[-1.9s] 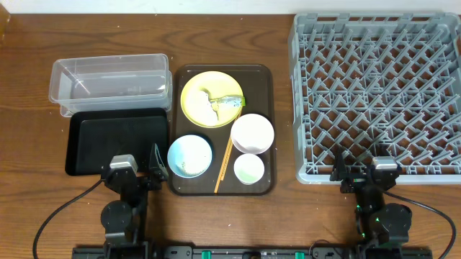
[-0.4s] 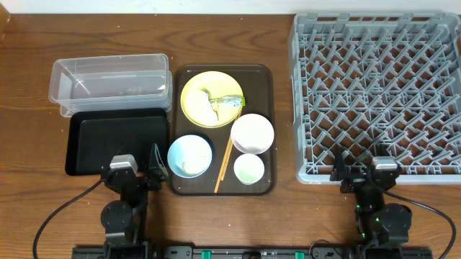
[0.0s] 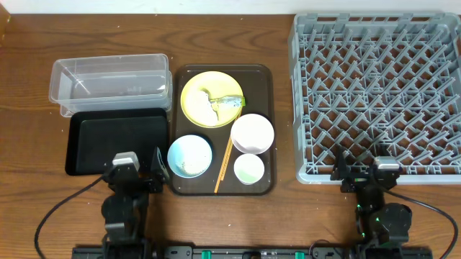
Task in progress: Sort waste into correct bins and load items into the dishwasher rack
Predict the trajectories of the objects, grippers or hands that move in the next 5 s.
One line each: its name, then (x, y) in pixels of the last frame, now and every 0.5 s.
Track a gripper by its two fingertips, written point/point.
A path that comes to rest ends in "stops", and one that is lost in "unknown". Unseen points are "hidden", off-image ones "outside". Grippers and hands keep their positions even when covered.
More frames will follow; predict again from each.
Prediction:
crumpled white napkin: (206, 108) (206, 108) (206, 108) (206, 108) (206, 108) hidden hidden (156, 86) stops
robot's left gripper: (126, 154)/(158, 151) (129, 136)/(161, 132) (130, 127)/(163, 120) (158, 87)/(189, 86) (195, 106)/(221, 107) (205, 110)/(210, 110) (151, 65)/(160, 64) (148, 65)/(174, 65) (203, 89)/(225, 106) (211, 94)/(228, 109) (218, 100)/(221, 102)
robot's right gripper: (340, 146)/(379, 146) (347, 130)/(388, 133) (346, 118)/(387, 122) stops

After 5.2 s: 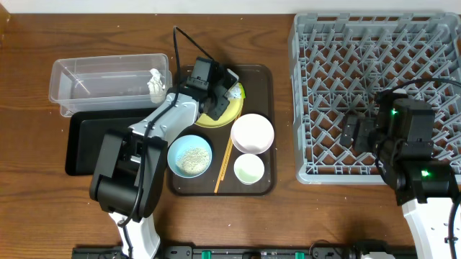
yellow-green snack wrapper: (225, 96) (225, 94) (219, 85) (203, 72) (152, 68) (121, 81) (109, 88) stops
light blue bowl: (189, 156) (189, 156) (189, 156) (189, 156) (189, 156) (189, 156) (191, 156) (192, 156) (190, 154) (168, 143) (144, 129)
white rice: (193, 161) (193, 161) (193, 161) (193, 161) (193, 161) (193, 161) (194, 161) (195, 161) (192, 160) (168, 150) (144, 145)
robot's left gripper: (216, 94)/(224, 101) (214, 82)/(231, 97) (220, 92)/(226, 98) (203, 74)/(205, 75) (129, 64)/(147, 62) (134, 81)/(162, 77) (189, 134)/(215, 131) (211, 155)/(221, 155) (215, 157)/(216, 157) (189, 132)/(190, 131) (148, 117)/(148, 117)

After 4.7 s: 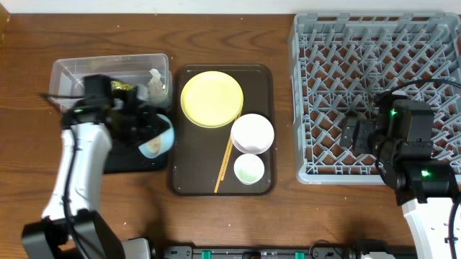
light blue bowl: (154, 136) (137, 124) (125, 118) (121, 118) (120, 114) (133, 115) (169, 130) (189, 142) (191, 145) stops
white rice: (153, 143) (138, 146) (130, 147) stops
robot's left gripper: (168, 124)/(168, 124) (137, 111)/(137, 111) (117, 108)/(117, 108) (115, 106)/(115, 105) (113, 103)/(113, 103) (122, 105)/(122, 104) (198, 126)/(198, 126) (211, 148)/(216, 149) (205, 133)/(225, 136) (225, 152)/(243, 158) (234, 170)/(235, 170)

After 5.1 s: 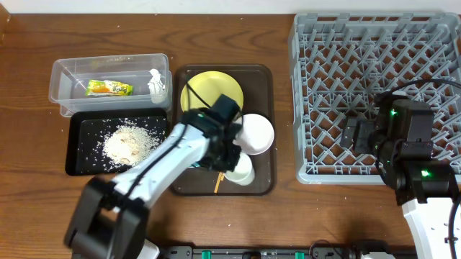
white cup: (239, 169) (228, 91) (254, 107) (259, 109) (259, 109) (259, 108) (288, 85) (342, 41) (367, 96) (380, 131) (378, 131)
robot's left gripper: (232, 167)/(232, 167) (221, 93)/(222, 93) (250, 113)/(250, 113) (254, 116)/(254, 116) (255, 117)/(255, 116) (247, 120)/(252, 117) (188, 112)/(200, 109) (175, 109)/(188, 106) (173, 110)/(187, 107) stops
robot's right gripper: (346, 121)/(387, 125) (311, 118)/(343, 114) (266, 124)/(276, 106) (259, 121)/(262, 102) (260, 121)/(262, 105) (260, 118)/(264, 105) (284, 89)/(297, 84) (342, 42)/(366, 43) (366, 94)/(389, 98) (375, 120)/(397, 126) (372, 123)/(393, 130)

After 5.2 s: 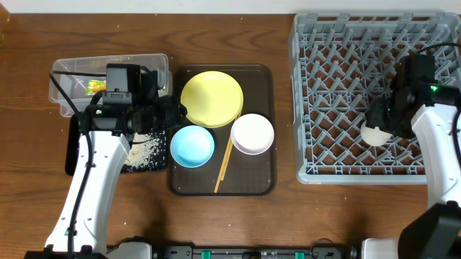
white cup: (377, 132) (385, 134) (386, 134) (383, 135) (385, 140) hidden (385, 140) (385, 140) hidden (385, 140) (385, 140)
pale pink bowl: (252, 134) (252, 134) (252, 134) (252, 134) (252, 134) (252, 134) (251, 134) (261, 109) (292, 44) (362, 6) (403, 13)
robot's right gripper: (373, 121)/(394, 127) (393, 120)/(415, 129) (380, 129)/(400, 137) (375, 107)/(401, 119) (320, 97)/(343, 98) (263, 112)/(281, 105) (263, 126)/(266, 125) (268, 124)/(268, 124) (326, 32)/(326, 32) outside (412, 19)/(412, 19)

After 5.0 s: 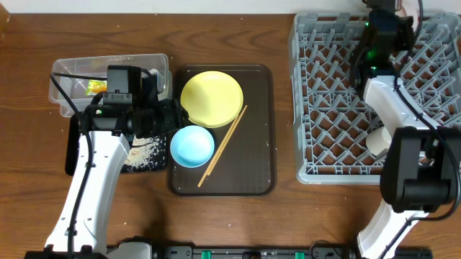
pale pink bowl: (403, 13) (389, 18) (354, 19) (343, 20) (339, 22) (335, 24) (331, 27) (326, 30) (323, 32) hidden (310, 57)
robot's left gripper: (168, 119)/(188, 114) (168, 119)/(188, 114) (168, 120)/(188, 116) (168, 121)/(188, 116) (168, 121)/(188, 117) (168, 122)/(188, 117) (168, 122)/(188, 117) (168, 122)/(188, 117) (168, 123)/(189, 118) (168, 123)/(188, 118) (134, 145)/(161, 133)
robot's right gripper: (412, 19)/(412, 19) (399, 23)/(399, 23) (370, 14)/(370, 14) (351, 13)/(351, 13) (348, 27)/(348, 27) (348, 23)/(348, 23) (354, 20)/(354, 20) (345, 25)/(345, 25) (333, 51)/(333, 51) (309, 57)/(325, 52) (233, 103)/(249, 95)

